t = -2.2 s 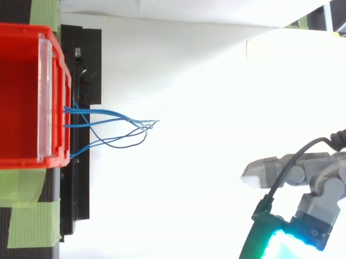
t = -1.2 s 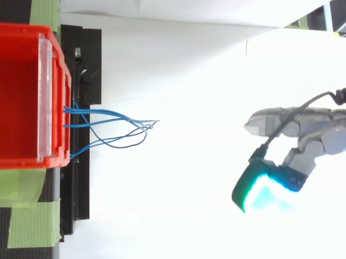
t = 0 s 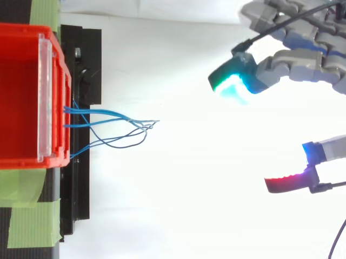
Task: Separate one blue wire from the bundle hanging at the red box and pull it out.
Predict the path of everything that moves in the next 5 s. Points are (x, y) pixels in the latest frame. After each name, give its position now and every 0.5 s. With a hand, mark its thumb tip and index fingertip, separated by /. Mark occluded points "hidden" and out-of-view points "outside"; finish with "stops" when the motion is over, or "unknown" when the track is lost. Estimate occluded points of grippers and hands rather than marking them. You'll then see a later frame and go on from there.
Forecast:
five-fingered robot hand: (265, 168)/(219, 98) (208, 158)/(169, 84) (183, 142)/(148, 73) (160, 141)/(130, 74) (132, 149)/(105, 86) (125, 155)/(104, 98) (123, 153)/(108, 105) (120, 152)/(105, 106) (117, 153)/(103, 107) (120, 151)/(107, 110) (120, 156)/(105, 116)

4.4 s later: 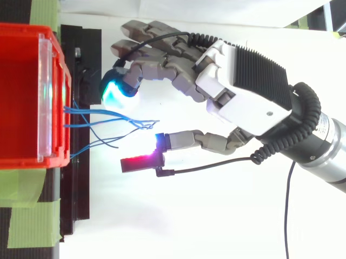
five-fingered robot hand: (121, 150)/(108, 109) (120, 155)/(106, 115) (120, 160)/(104, 121) (121, 159)/(106, 120) (124, 152)/(109, 116) (125, 146)/(111, 111) (126, 142)/(112, 107) (121, 144)/(108, 111) (120, 144)/(107, 111) (116, 136)/(101, 114) (117, 133)/(103, 113)

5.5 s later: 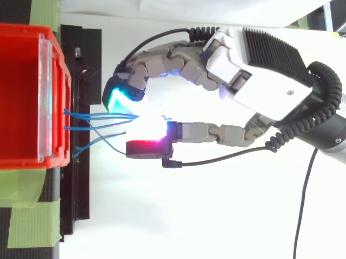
blue wire bundle: (120, 125) (131, 118) (135, 120) (140, 123) (145, 125) (149, 124) (151, 122) (155, 123) (160, 120) (164, 117) (169, 112)
five-fingered robot hand: (128, 132)/(112, 115) (139, 130)/(122, 113) (148, 132)/(130, 116) (157, 134)/(139, 120) (166, 135)/(147, 125) (172, 134)/(152, 132) (175, 129)/(154, 134) (175, 129)/(154, 134) (174, 127)/(154, 130) (174, 125)/(154, 126) (175, 123)/(157, 126)

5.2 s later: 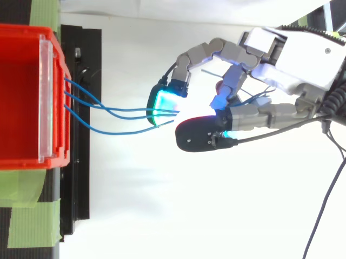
blue wire bundle: (171, 109) (172, 103) (181, 86) (188, 71) (190, 66) (190, 65) (189, 65) (189, 65) (189, 66) (189, 68) (188, 70)
five-fingered robot hand: (176, 122)/(158, 126) (176, 115)/(157, 118) (188, 94)/(170, 95) (196, 78)/(178, 74) (195, 73)/(179, 65) (194, 71)/(180, 63) (195, 70)/(181, 62) (195, 70)/(182, 62) (196, 71)/(182, 62) (197, 76)/(184, 62) (200, 72)/(185, 62)

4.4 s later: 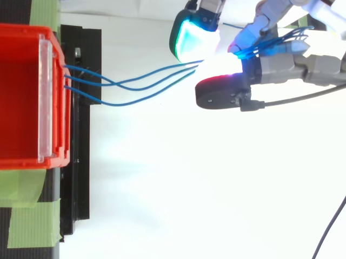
blue wire bundle: (189, 68) (188, 69) (188, 71) (187, 72) (184, 73) (185, 75) (186, 77) (186, 78) (186, 80) (186, 82) (186, 84)
five-fingered robot hand: (197, 77)/(183, 62) (200, 73)/(185, 62) (203, 70)/(186, 63) (205, 69)/(188, 64) (206, 66)/(188, 65) (208, 67)/(189, 68) (209, 74)/(190, 70) (209, 74)/(191, 72) (210, 73)/(191, 73) (213, 74)/(193, 76) (218, 78)/(196, 80)

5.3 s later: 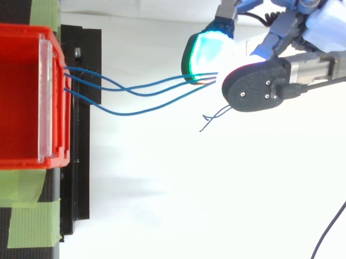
blue wire bundle: (187, 85) (187, 90) (188, 92) (188, 96) (188, 98) (188, 99) (189, 100) (188, 102) (188, 103) (188, 105) (186, 100)
five-fingered robot hand: (219, 81)/(197, 83) (220, 87)/(198, 88) (222, 95)/(201, 93) (223, 102)/(203, 100) (222, 104)/(204, 103) (221, 102)/(205, 104) (220, 101)/(206, 105) (220, 104)/(205, 105) (220, 107)/(205, 107) (220, 110)/(205, 108) (220, 113)/(205, 108)

